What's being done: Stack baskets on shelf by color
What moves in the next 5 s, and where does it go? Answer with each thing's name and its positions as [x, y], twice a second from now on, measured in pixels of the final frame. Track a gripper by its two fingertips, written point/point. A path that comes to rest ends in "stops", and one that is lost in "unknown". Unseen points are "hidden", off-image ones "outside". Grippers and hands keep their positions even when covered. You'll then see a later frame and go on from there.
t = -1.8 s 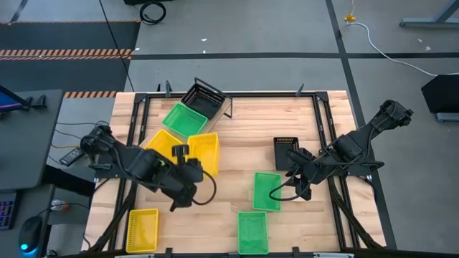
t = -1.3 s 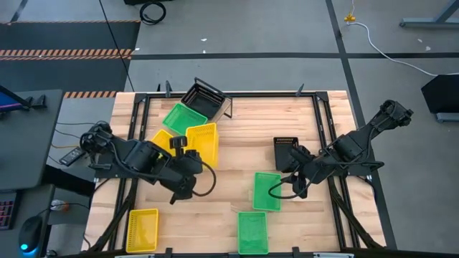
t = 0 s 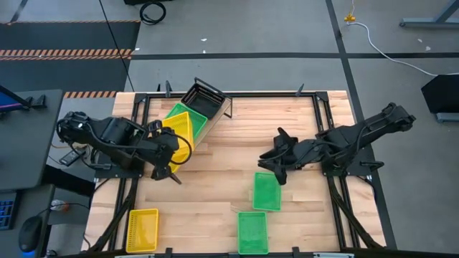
yellow plastic basket: [177, 134] [170, 139] [169, 144] [168, 148] [168, 147] [167, 145] [167, 145] [166, 146] stops
robot's left gripper: [174, 152]/[174, 153] [173, 153]/[174, 153] [174, 159]/[174, 160] [173, 159]/[176, 162] [177, 155]/[179, 158] [172, 165]/[172, 165] [171, 163]/[174, 166] [169, 162]/[177, 169] [172, 165]/[181, 169] [176, 163]/[179, 165] [175, 163]/[180, 166]
robot's right gripper: [258, 164]/[260, 157] [255, 175]/[257, 167] [256, 178]/[257, 170] [257, 180]/[257, 172] [257, 182]/[258, 174] [259, 185]/[259, 177] [259, 185]/[259, 177] [259, 185]/[259, 177] [259, 185]/[259, 177] [260, 187]/[260, 179] [263, 192]/[262, 183]

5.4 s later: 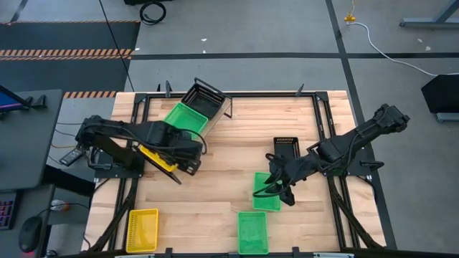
green plastic basket: [267, 191] [267, 191] [267, 191] [265, 188] [251, 169] [223, 133] [211, 119] [199, 106] [198, 108] stops
robot's left gripper: [177, 161]/[185, 165] [200, 152]/[206, 158] [222, 164]/[227, 173] [233, 165]/[238, 174] [220, 148]/[225, 158] [211, 139]/[216, 149] [210, 134]/[216, 143] [213, 126]/[219, 134] [216, 122]/[221, 131] [221, 120]/[227, 129] [223, 116]/[228, 124]
robot's right gripper: [265, 193]/[265, 184] [277, 207]/[277, 197] [274, 220]/[274, 205] [268, 208]/[268, 202] [258, 186]/[258, 186] [231, 153]/[231, 152] [216, 125]/[216, 124] [212, 124]/[212, 124] [212, 125]/[212, 125] [209, 124]/[209, 123] [209, 126]/[209, 122]

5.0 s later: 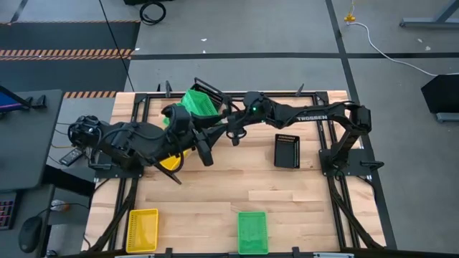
green plastic basket: [196, 110] [199, 110] [199, 110] [199, 110] [199, 110] [199, 110] [199, 110] [199, 110] [196, 110] [189, 114] [184, 118]
robot's left gripper: [223, 116]/[228, 124] [227, 119]/[233, 128] [227, 120]/[233, 128] [209, 101]/[216, 108] [212, 112]/[217, 120] [207, 115]/[211, 122] [208, 120]/[214, 130] [206, 121]/[211, 128] [207, 122]/[207, 123] [201, 114]/[201, 114] [202, 117]/[202, 117]
robot's right gripper: [209, 126]/[209, 122] [209, 124]/[208, 115] [208, 115]/[208, 106] [227, 109]/[230, 101] [260, 133]/[263, 126] [284, 132]/[288, 125] [286, 126]/[291, 120] [286, 126]/[291, 120] [287, 126]/[291, 119] [286, 126]/[290, 120] [289, 137]/[292, 131]

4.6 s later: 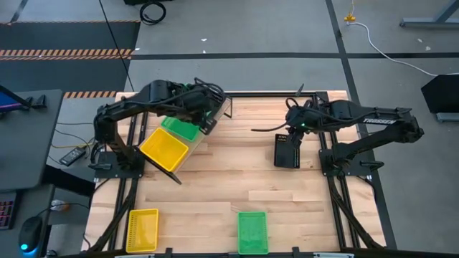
green plastic basket: [188, 115] [184, 118] [183, 120] [183, 120] [183, 120] [184, 120] [186, 122] stops
robot's left gripper: [201, 115]/[201, 116] [202, 118]/[202, 118] [187, 128]/[188, 128] [190, 126]/[191, 127] [191, 127]/[197, 130] [194, 130]/[200, 133] [197, 129]/[198, 129] [195, 130]/[195, 130] [195, 130]/[199, 133] stops

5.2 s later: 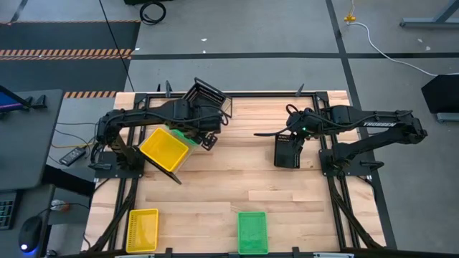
black plastic basket: [287, 151] [287, 151] [287, 151] [287, 152] [283, 154] [269, 161] [256, 167] [252, 169] [249, 170] [245, 166] [237, 138]
robot's left gripper: [194, 132]/[199, 136] [201, 133]/[206, 136] [214, 112]/[220, 115] [227, 110]/[232, 114] [231, 114]/[236, 118] [236, 121]/[239, 126] [243, 154]/[242, 161] [246, 164]/[241, 176] [242, 171]/[238, 179] [239, 172]/[238, 174] [233, 151]/[233, 151]
robot's right gripper: [286, 137]/[290, 130] [287, 143]/[290, 136] [288, 165]/[289, 157] [291, 175]/[292, 165] [285, 175]/[285, 170] [276, 177]/[276, 176] [268, 173]/[268, 173] [266, 176]/[266, 176] [263, 175]/[263, 174] [260, 172]/[259, 170] [260, 157]/[260, 150]

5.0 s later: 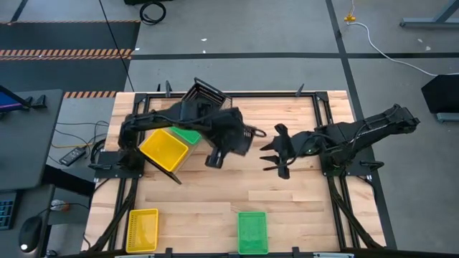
black plastic basket: [237, 138] [221, 105] [214, 95] [212, 96] [210, 97] [208, 97] [208, 99] [210, 102] [210, 102] [209, 100] [207, 99]
robot's left gripper: [233, 151]/[233, 151] [216, 115]/[216, 115] [211, 101]/[210, 101] [196, 98]/[196, 98] [202, 104]/[202, 105] [204, 107]/[204, 107] [204, 107]/[203, 108] [207, 109]/[206, 110] [209, 105]/[206, 109] [206, 98]/[203, 106] [212, 122]/[211, 130]
robot's right gripper: [260, 157]/[260, 150] [266, 160]/[267, 153] [268, 159]/[269, 151] [270, 157]/[272, 149] [270, 155]/[271, 148] [270, 155]/[271, 148] [270, 155]/[271, 148] [270, 154]/[272, 147] [270, 154]/[272, 147] [270, 154]/[272, 147] [271, 158]/[272, 150]

